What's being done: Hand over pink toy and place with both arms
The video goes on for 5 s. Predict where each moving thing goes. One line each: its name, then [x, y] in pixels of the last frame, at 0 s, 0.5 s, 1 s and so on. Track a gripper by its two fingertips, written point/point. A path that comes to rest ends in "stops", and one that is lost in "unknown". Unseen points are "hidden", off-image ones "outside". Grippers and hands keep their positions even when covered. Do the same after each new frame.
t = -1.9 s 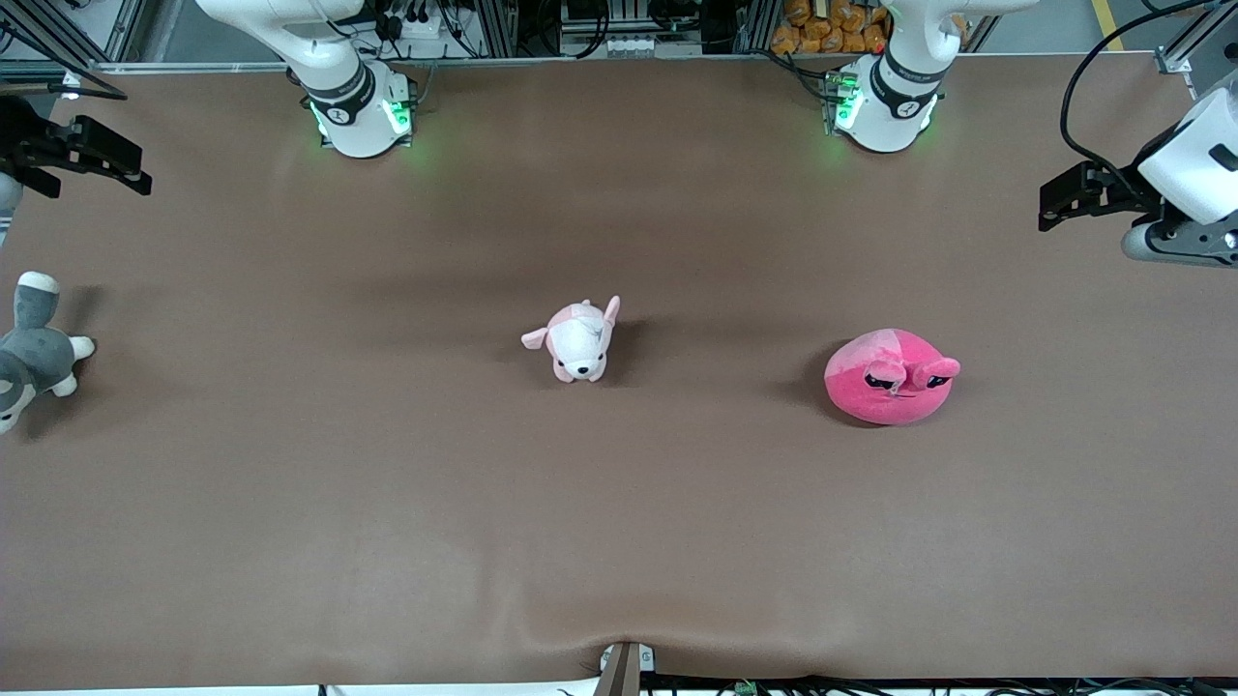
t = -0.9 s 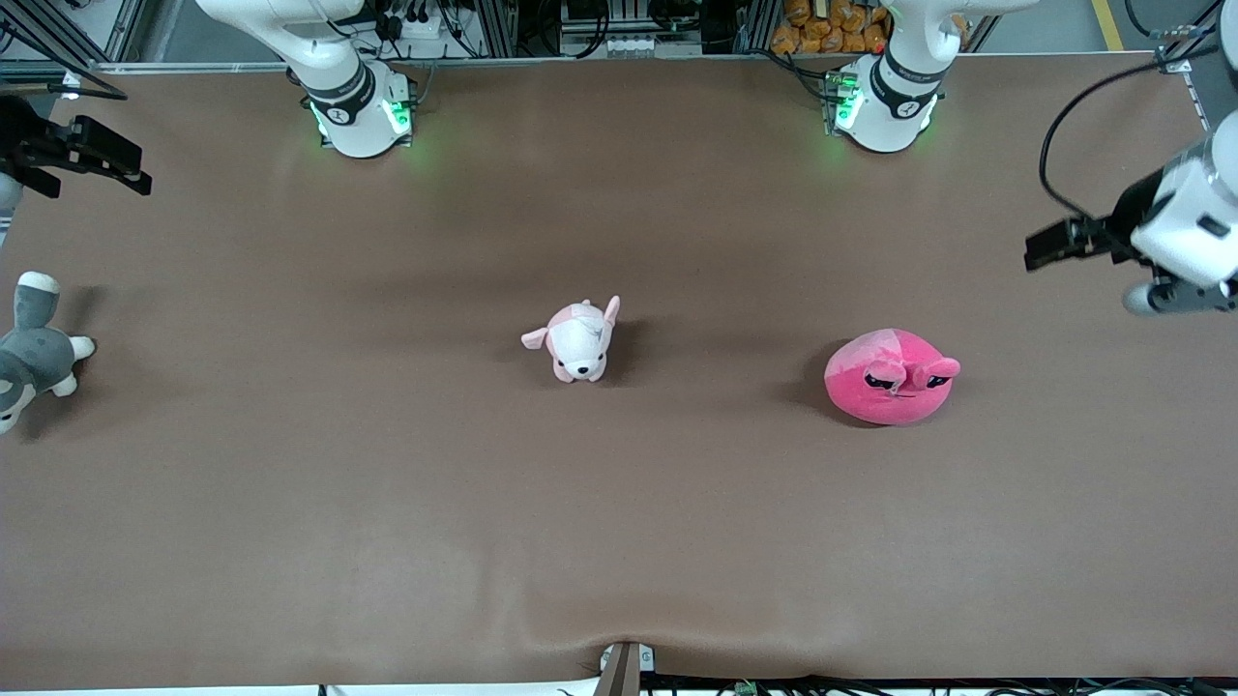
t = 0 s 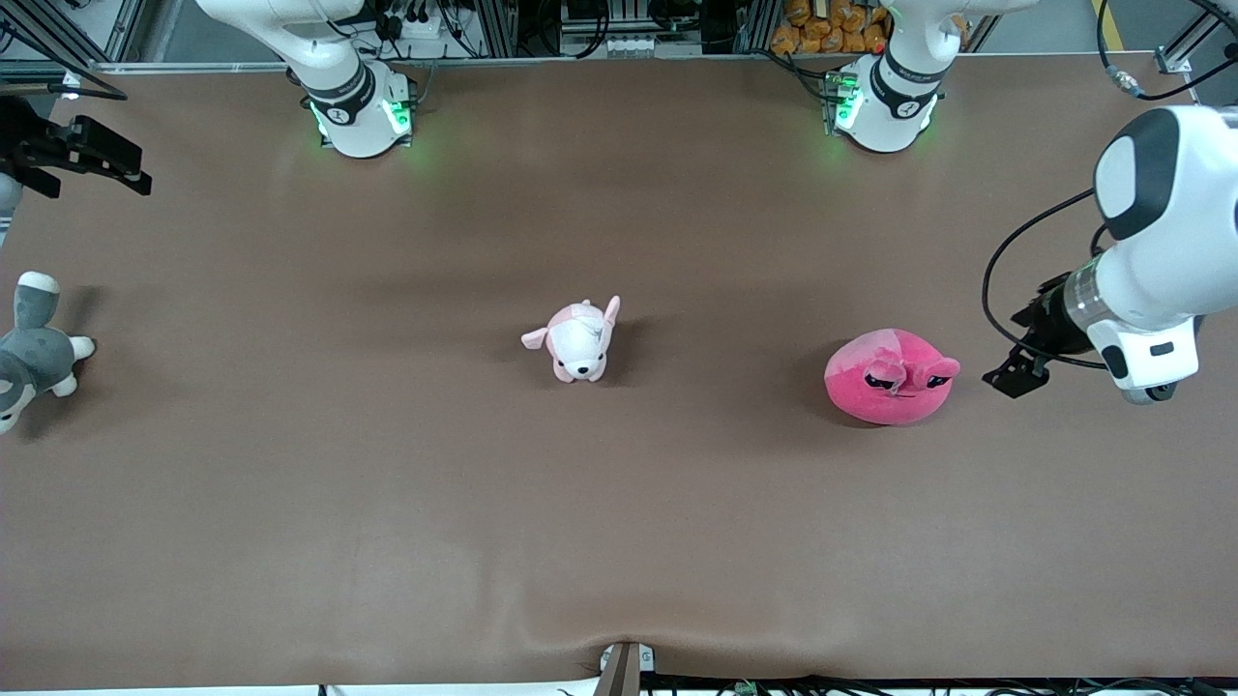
round bright pink plush toy: [890, 377] [890, 377] [890, 377] [890, 377] [888, 378] [901, 401] [849, 371] [770, 321] [669, 336] [595, 348] [593, 353]
robot's left gripper: [996, 378]/[1023, 322] [988, 397]/[985, 338] [963, 392]/[960, 336] [953, 389]/[947, 349] [946, 379]/[945, 373] [957, 388]/[955, 382] [938, 354]/[935, 347] [809, 296]/[806, 289] [701, 303]/[699, 296] [622, 311]/[620, 305] [617, 325]/[615, 319]
robot's right gripper: [62, 190]/[146, 187] [62, 190]/[146, 187] [62, 190]/[146, 187] [62, 190]/[146, 187] [62, 190]/[146, 187] [62, 190]/[146, 187] [65, 193]/[148, 190] [95, 224]/[173, 221] [141, 246]/[212, 248] [256, 226]/[302, 263] [380, 257]/[402, 320]

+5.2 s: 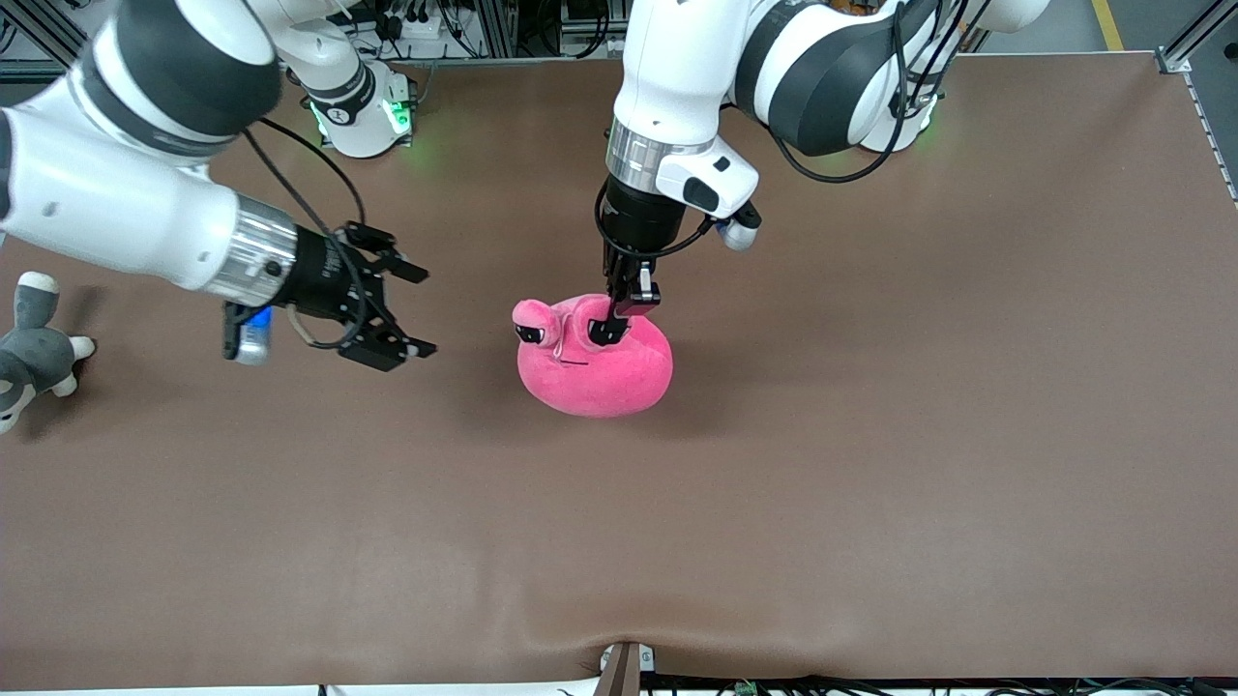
round bright pink plush toy: [594, 356] [596, 359] [596, 361] [600, 366] [594, 369] [513, 365] [410, 359] [308, 354] [283, 386] [276, 389] [273, 405]
robot's left gripper: [616, 324]/[614, 318] [617, 325]/[615, 319] [617, 325]/[615, 319] [618, 327]/[616, 321] [619, 327]/[617, 322] [629, 343]/[613, 302] [702, 378]/[674, 321] [833, 386]/[812, 320] [940, 363]/[938, 291] [1005, 357]/[1028, 292] [1060, 303]/[1110, 259]
robot's right gripper: [423, 279]/[431, 348] [513, 294]/[516, 363] [531, 317]/[527, 367] [537, 354]/[536, 361] [533, 354]/[533, 359] [468, 353]/[467, 358] [342, 355]/[342, 360] [248, 335]/[249, 339] [229, 373]/[231, 376] [204, 366]/[214, 386] [167, 343]/[202, 382]

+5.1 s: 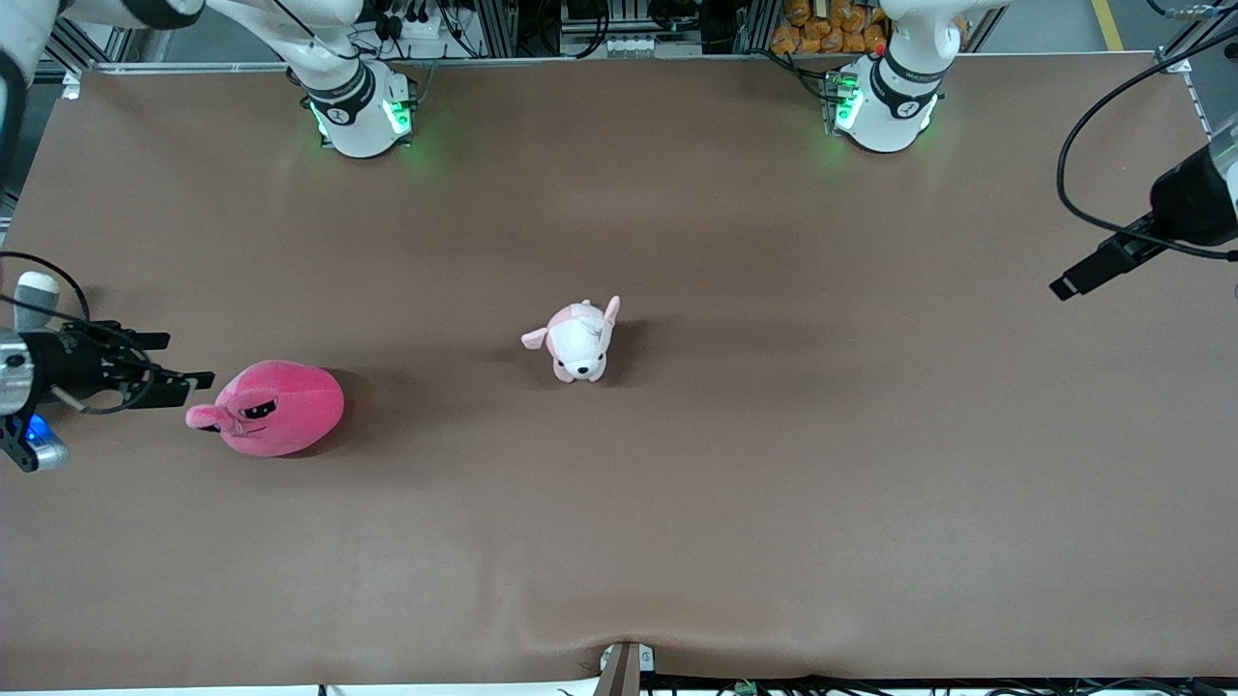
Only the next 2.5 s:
robot's left gripper: [1064, 293]/[1121, 255] [1071, 256]/[1150, 250] [1077, 241]/[1158, 246] [1081, 234]/[1165, 239] stops
robot's right gripper: [168, 342]/[210, 378] [121, 296]/[178, 325] [87, 223]/[150, 250] [63, 182]/[138, 195] [58, 197]/[136, 198] [53, 197]/[135, 189]

